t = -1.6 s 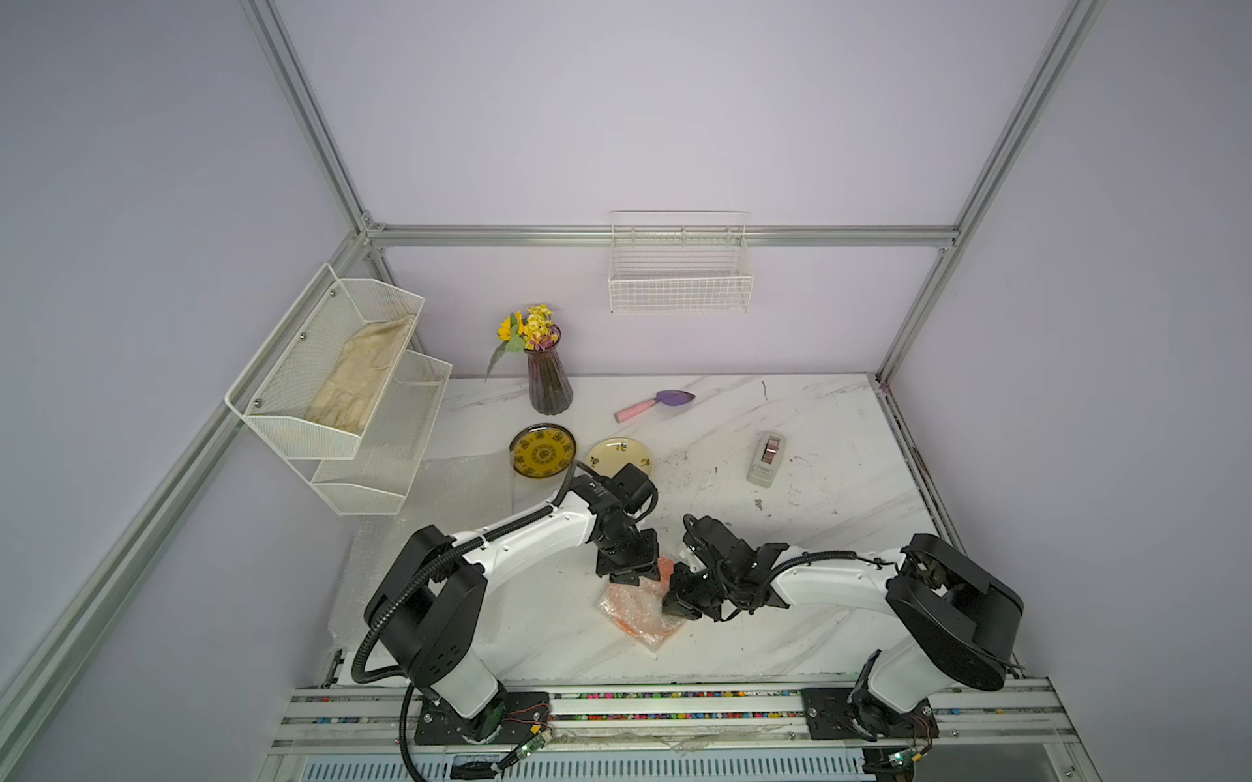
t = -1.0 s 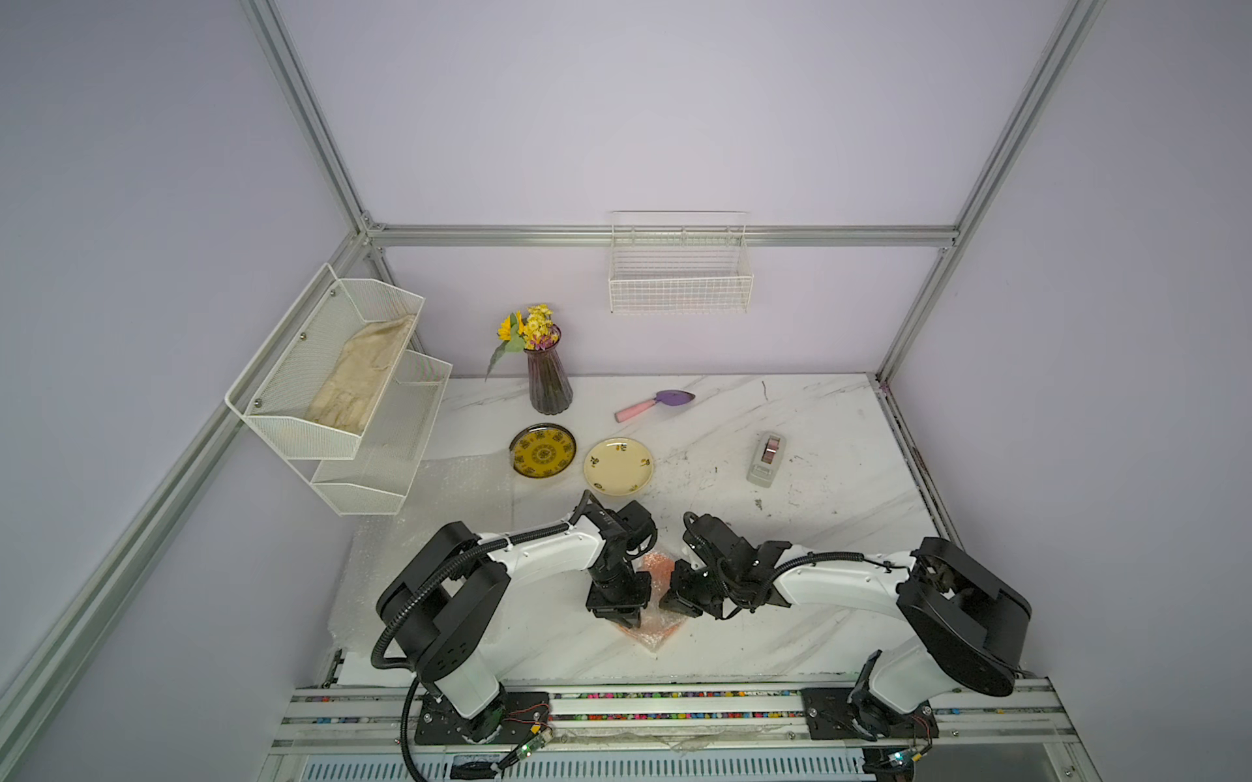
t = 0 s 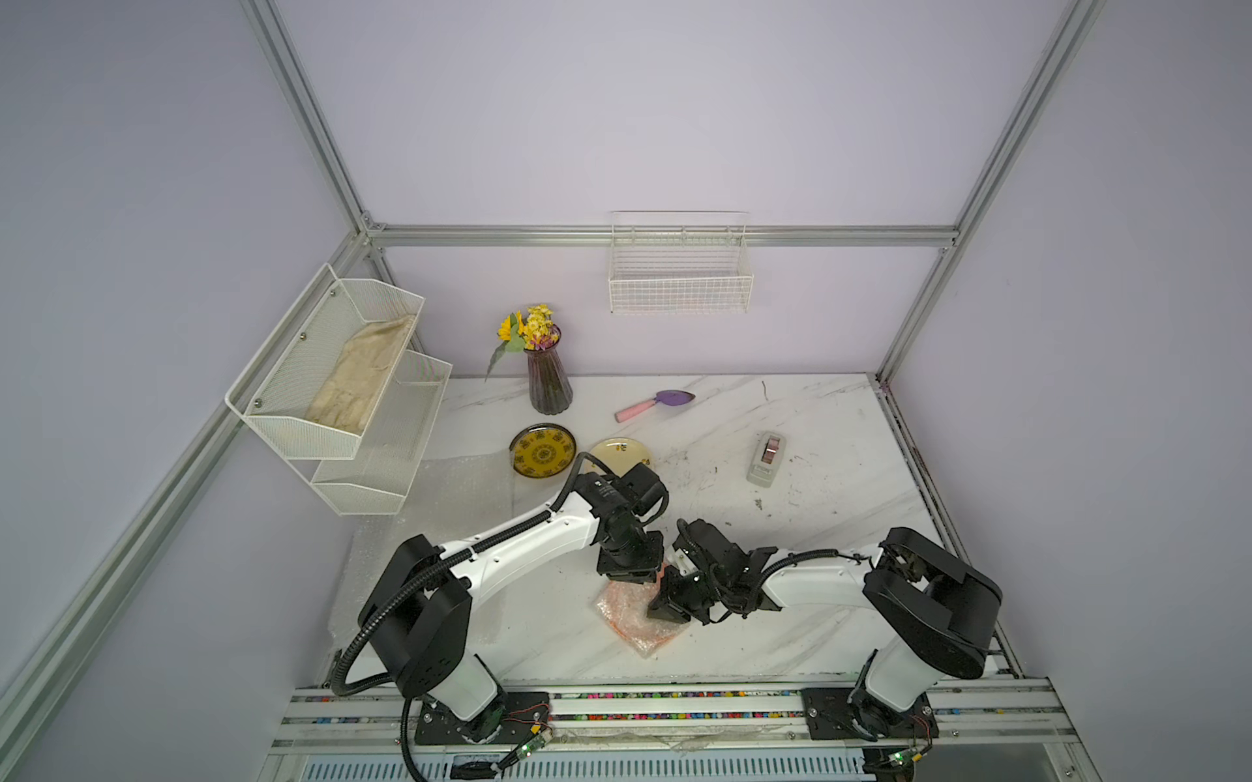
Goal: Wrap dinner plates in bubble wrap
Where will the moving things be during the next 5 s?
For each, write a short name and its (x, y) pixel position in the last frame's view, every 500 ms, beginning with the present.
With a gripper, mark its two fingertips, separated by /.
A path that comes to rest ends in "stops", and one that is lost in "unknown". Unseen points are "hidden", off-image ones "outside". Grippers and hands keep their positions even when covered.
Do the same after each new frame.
robot's left gripper: (647, 581)/(656, 580) (636, 629)/(642, 629) (639, 629)/(644, 628) (605, 561)/(640, 557) (619, 535)/(628, 533) (635, 495)/(635, 495) (647, 576)/(647, 576) (642, 613)/(642, 613) (642, 613)/(642, 613) (641, 613)/(641, 613) (658, 610)/(658, 610)
robot's right gripper: (647, 616)/(647, 616) (657, 615)/(657, 615) (654, 620)/(654, 620) (657, 621)/(657, 621) (656, 621)/(656, 621) (645, 599)/(645, 599) (649, 591)/(649, 591) (665, 590)/(665, 590) (666, 603)/(666, 603) stops

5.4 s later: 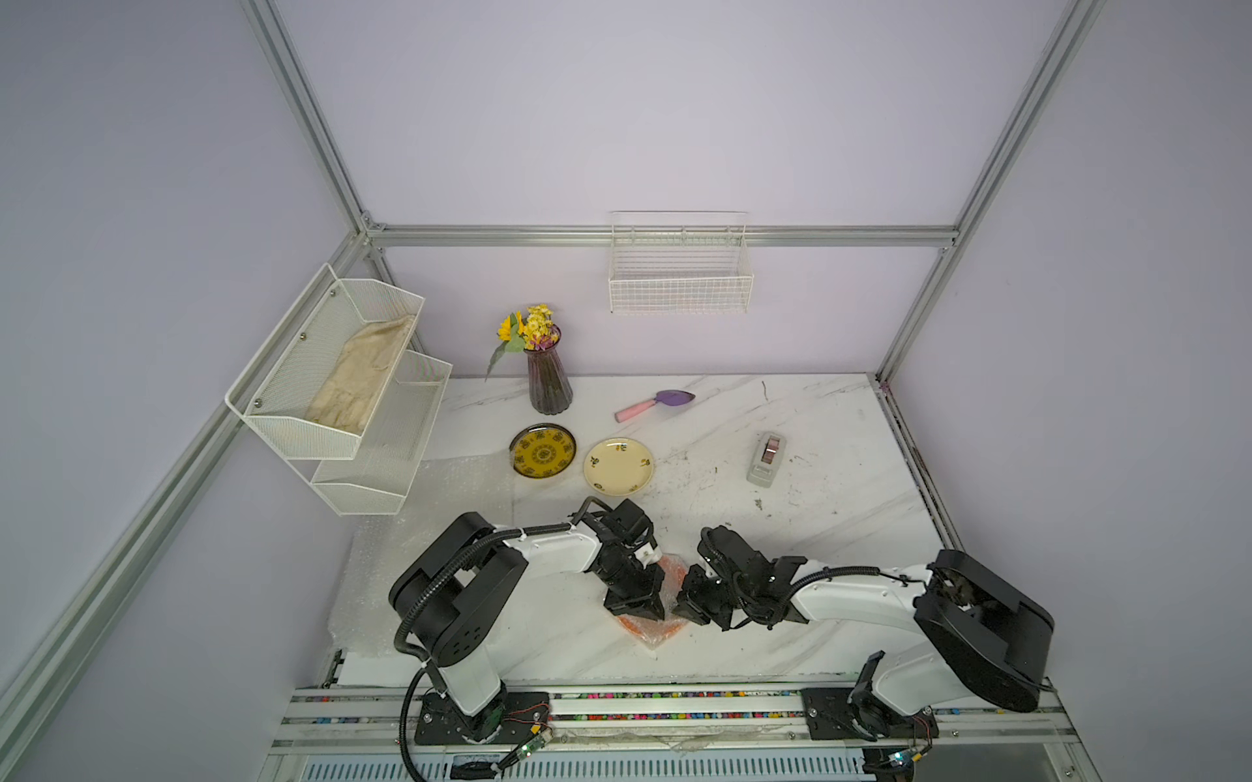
robot's left gripper: (659, 625)/(659, 625) (663, 627)/(663, 627) (635, 589)/(654, 588) (663, 591)/(667, 590) (662, 598)/(664, 597) (656, 600)/(658, 600) (626, 619)/(629, 619) (639, 580)/(642, 579) (651, 608)/(653, 607) stops
robot's right gripper: (672, 607)/(672, 607) (672, 592)/(672, 592) (678, 602)/(678, 602) (682, 602)/(682, 602) (667, 585)/(667, 585) (679, 635)/(679, 635) (652, 584)/(652, 584) (653, 583)/(653, 583) (664, 574)/(665, 574) (670, 594)/(670, 594) (691, 552)/(694, 553)

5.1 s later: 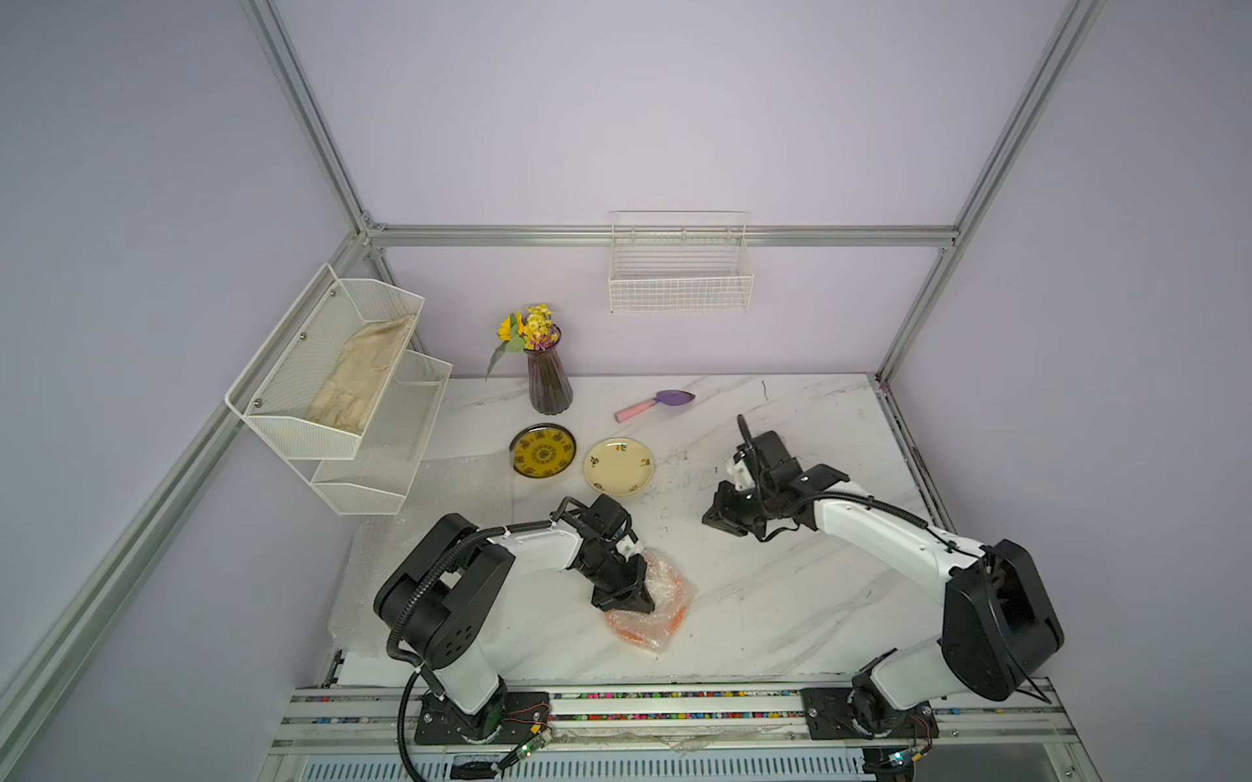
robot's right gripper: (703, 520)/(708, 522) (769, 463)/(777, 476) (763, 454)/(768, 465) (762, 458)/(763, 461) (768, 452)/(768, 452) (756, 495)/(756, 495) (741, 533)/(741, 533) (735, 538)/(739, 551) (758, 487)/(765, 501) (755, 478)/(757, 482) (763, 495)/(763, 495)

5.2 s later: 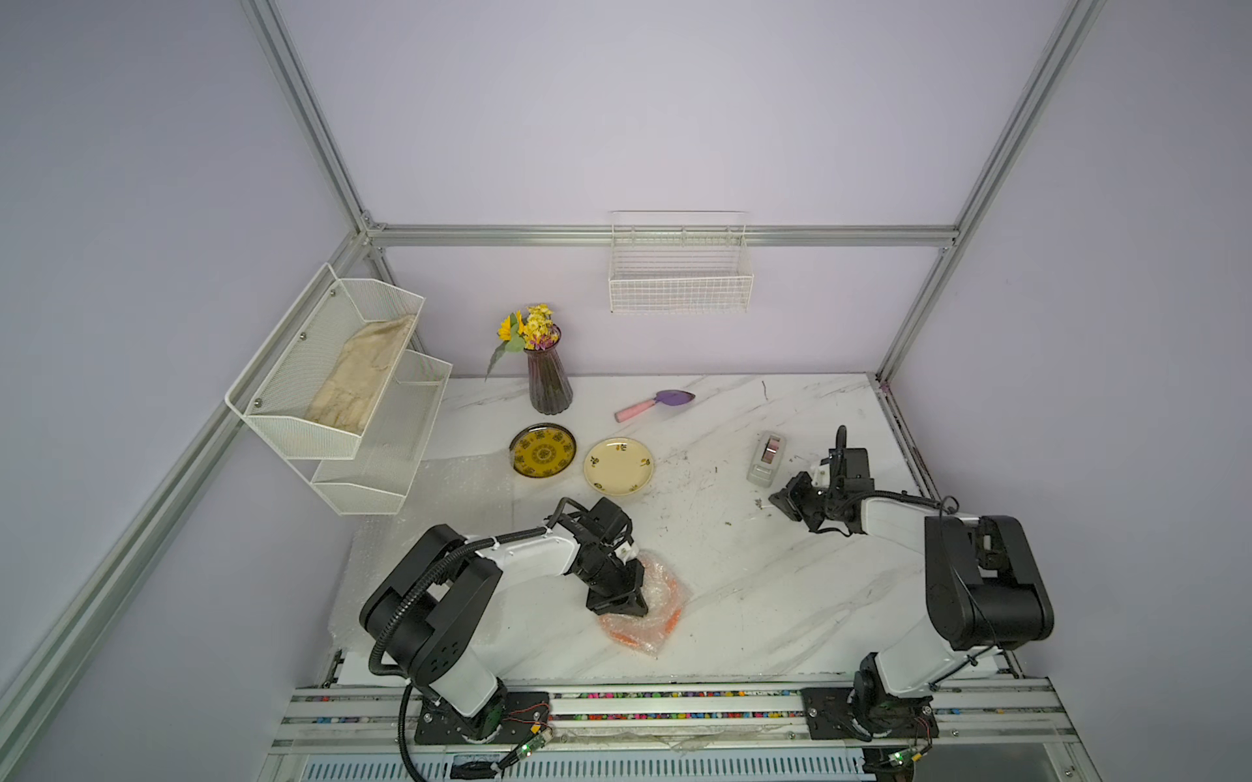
orange plate in bubble wrap: (640, 606) (640, 606) (640, 603) (640, 600) (640, 601) (644, 602) (650, 597) (659, 595) stops
robot's right gripper: (770, 498)/(770, 498) (756, 513)/(756, 513) (702, 611)/(702, 611) (640, 597)/(640, 597) (639, 570)/(639, 570) (637, 564)/(637, 564) (655, 556)/(670, 556) (677, 540)/(682, 541) (678, 567)/(678, 567) (676, 555)/(676, 555) (678, 601)/(678, 601)

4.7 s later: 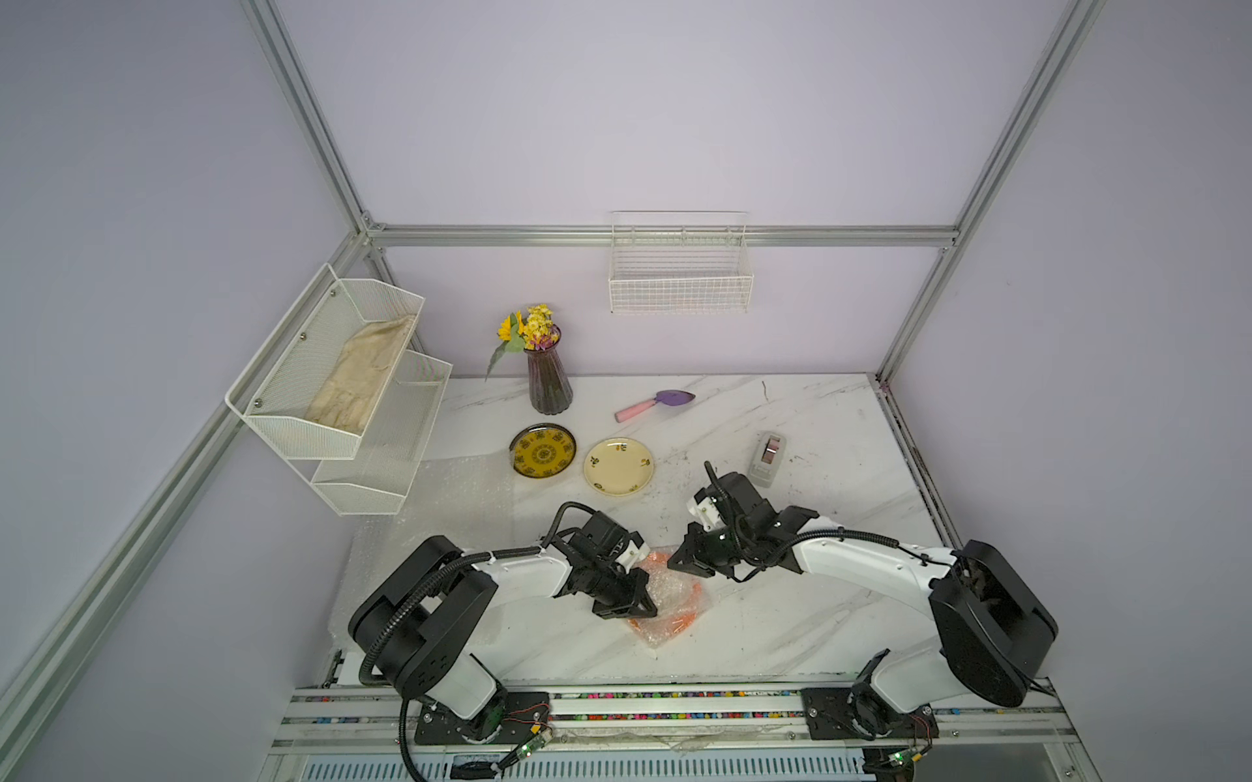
orange plate in bubble wrap: (663, 594) (663, 596) (661, 596) (663, 596) (664, 597) (685, 555) (725, 481) (787, 444) (822, 432) (834, 431) (835, 432)
robot's left gripper: (655, 616)/(655, 616) (655, 616)/(655, 616) (655, 617)/(655, 617) (655, 617)/(655, 617) (656, 620)/(656, 620) (649, 613)/(659, 612) (552, 514)/(588, 513) (489, 506)/(525, 502) (490, 502)/(514, 500) (500, 492)/(501, 492) (498, 460)/(498, 460)
robot's right gripper: (669, 565)/(669, 565) (674, 602)/(674, 602) (680, 623)/(680, 623) (676, 612)/(676, 612) (698, 576)/(711, 582) (694, 586)/(696, 587) (757, 492)/(758, 494) (820, 451)/(821, 452) (851, 443)/(851, 444) (866, 441)/(878, 459) (860, 433)/(876, 453)

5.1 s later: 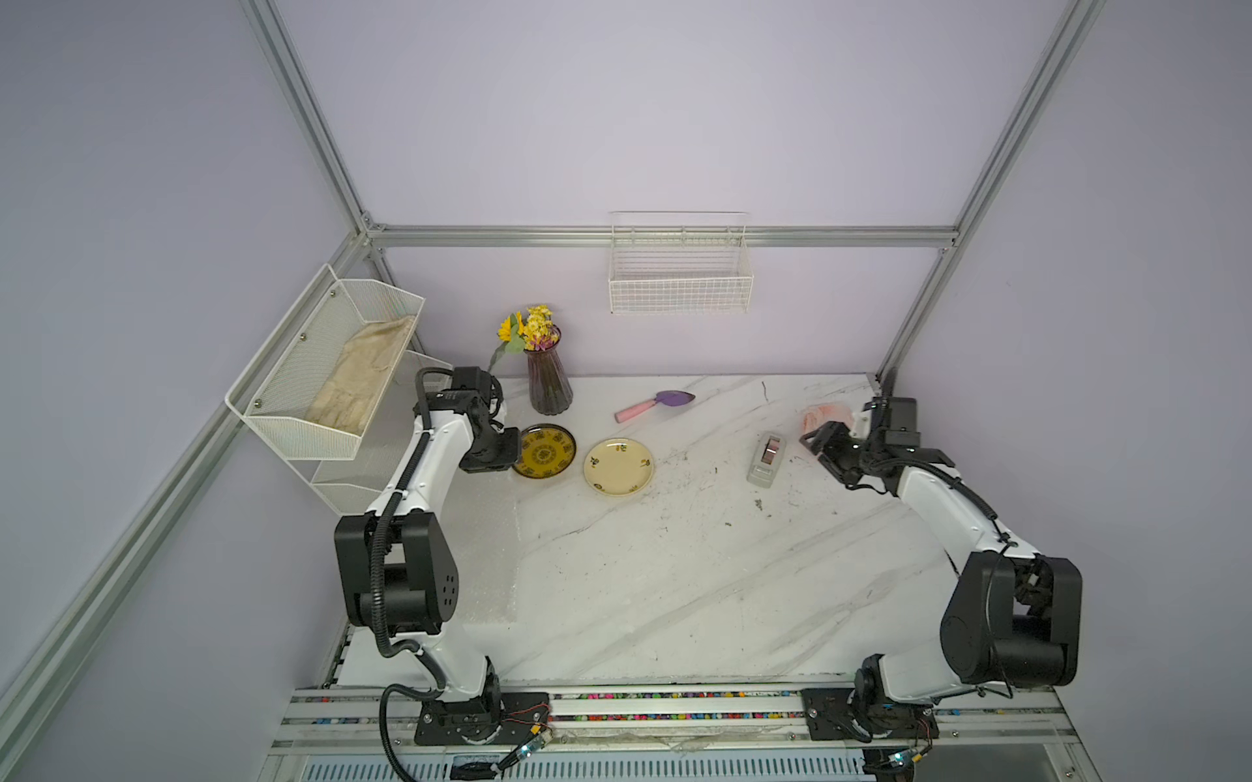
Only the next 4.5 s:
clear bubble wrap sheet: (444, 530) (461, 526) (467, 533) (471, 535) (535, 542) (675, 565) (726, 586) (726, 586) (729, 586) (698, 583)
clear bubble wrap sheet: (444, 530) (458, 526) (461, 533) (462, 535) (461, 539) (472, 542) (477, 543) stops
robot's left gripper: (509, 463)/(509, 463) (541, 467)/(541, 467) (547, 483)/(547, 483) (546, 488)/(546, 488) (511, 500)/(511, 500) (471, 492)/(471, 492) (460, 481)/(483, 475) (617, 543)/(639, 543) (625, 594)/(646, 592) (587, 562)/(607, 558)
robot's right gripper: (802, 438)/(818, 455) (597, 520)/(611, 524) (556, 454)/(570, 463) (570, 464)/(570, 464) (634, 469)/(634, 469) (806, 541)/(806, 541) (796, 582)/(812, 594) (773, 535)/(798, 542) (774, 559)/(795, 569) (741, 574)/(759, 585)

